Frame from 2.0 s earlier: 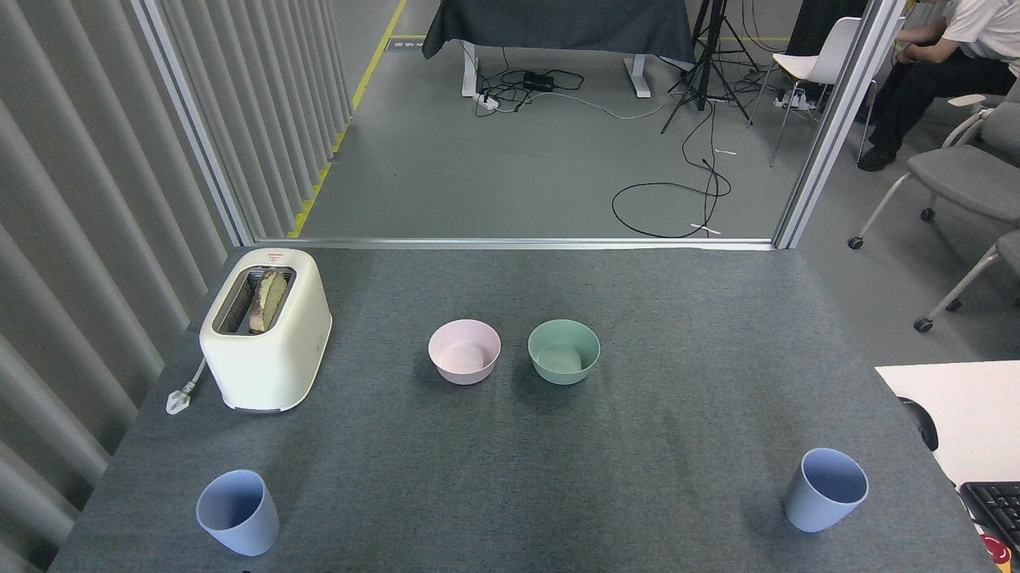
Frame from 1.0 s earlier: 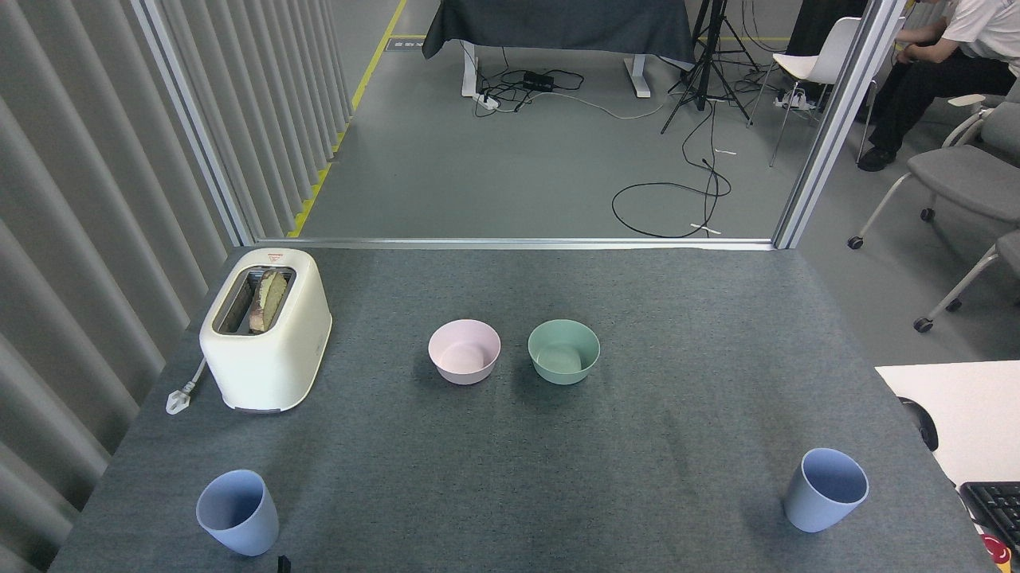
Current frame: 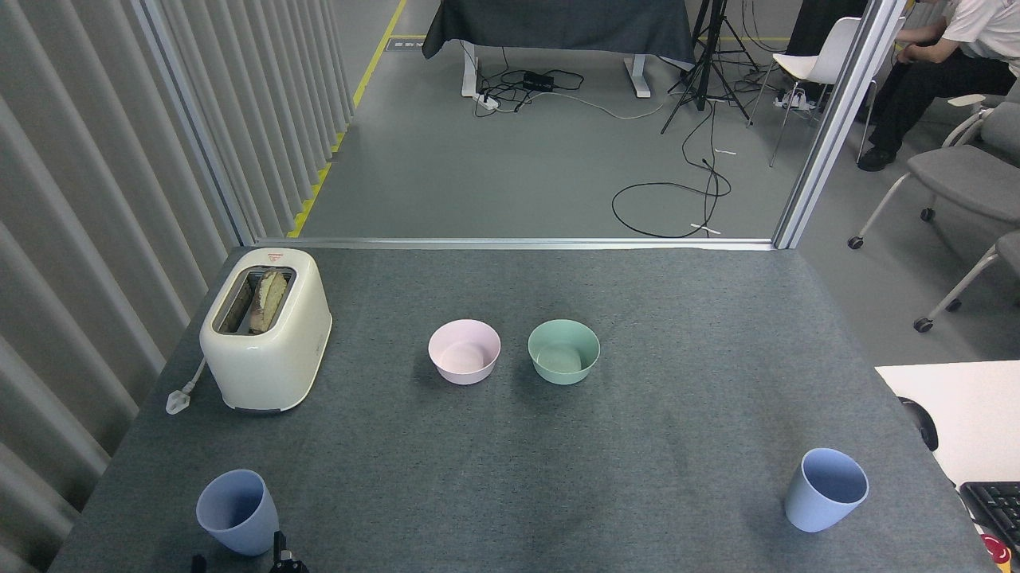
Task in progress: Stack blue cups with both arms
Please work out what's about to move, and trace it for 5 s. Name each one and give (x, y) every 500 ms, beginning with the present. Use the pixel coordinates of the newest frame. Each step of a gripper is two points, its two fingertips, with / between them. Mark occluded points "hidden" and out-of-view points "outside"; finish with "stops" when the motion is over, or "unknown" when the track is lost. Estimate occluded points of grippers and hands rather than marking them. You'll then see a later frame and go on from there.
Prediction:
blue cup: (237, 512) (237, 512) (237, 512) (242, 508) (300, 485) (452, 482) (482, 497) stops
left gripper: (198, 555)/(279, 533) (202, 552)/(282, 530) (206, 537)/(282, 514) (212, 523)/(283, 499) (272, 501)/(339, 482) (420, 490)/(486, 488) (451, 501)/(515, 505) (456, 500)/(518, 505) (454, 499)/(521, 504) (453, 495)/(522, 508) (440, 526)/(511, 542)

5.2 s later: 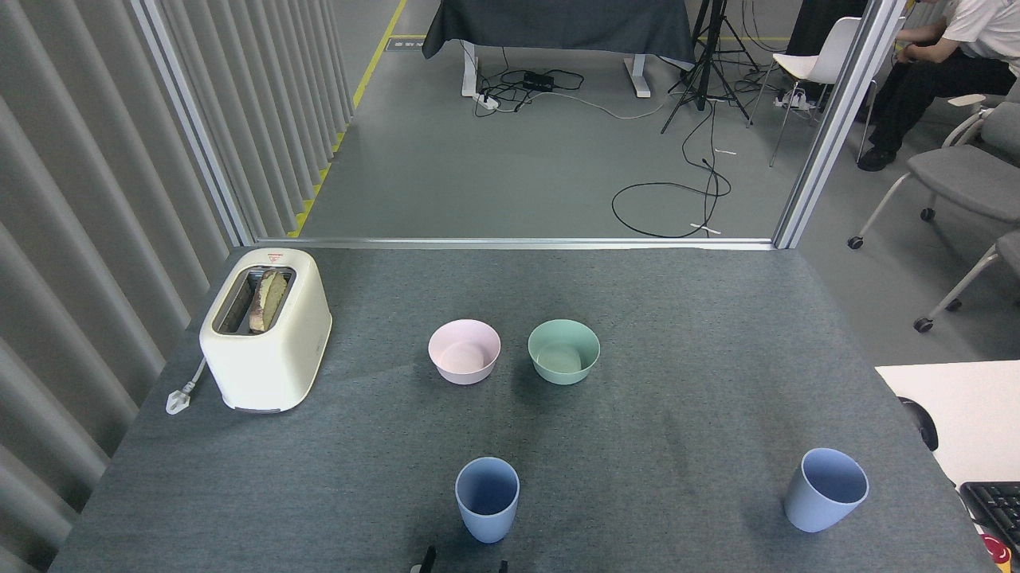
blue cup: (826, 489) (826, 489) (826, 489) (826, 489) (826, 488) (828, 481) (748, 441) (583, 419) (507, 447) (500, 463) (499, 464)
left gripper: (432, 548)/(504, 562) outside outside outside outside (310, 571)/(391, 571) stops
right gripper: outside outside (797, 541)/(877, 554) (787, 511)/(861, 523) (784, 493)/(857, 505) (786, 472)/(858, 488) (707, 438)/(778, 446) (545, 424)/(617, 419) (470, 457)/(546, 447) (462, 473)/(539, 463) (461, 473)/(538, 463)

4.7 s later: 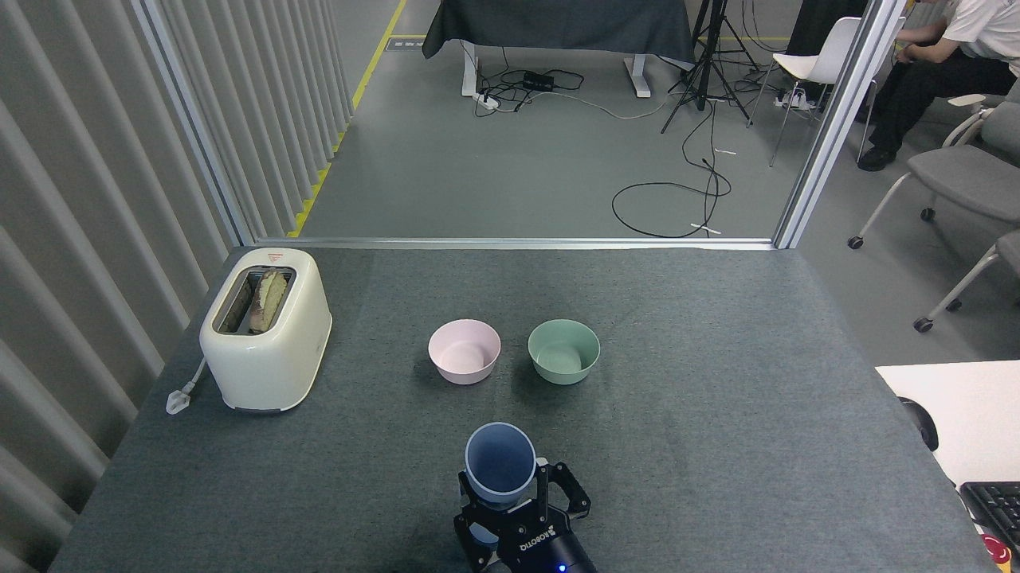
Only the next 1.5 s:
right gripper: (462, 476)/(539, 466) (461, 472)/(537, 461) (454, 480)/(525, 449) (496, 424)/(568, 398)

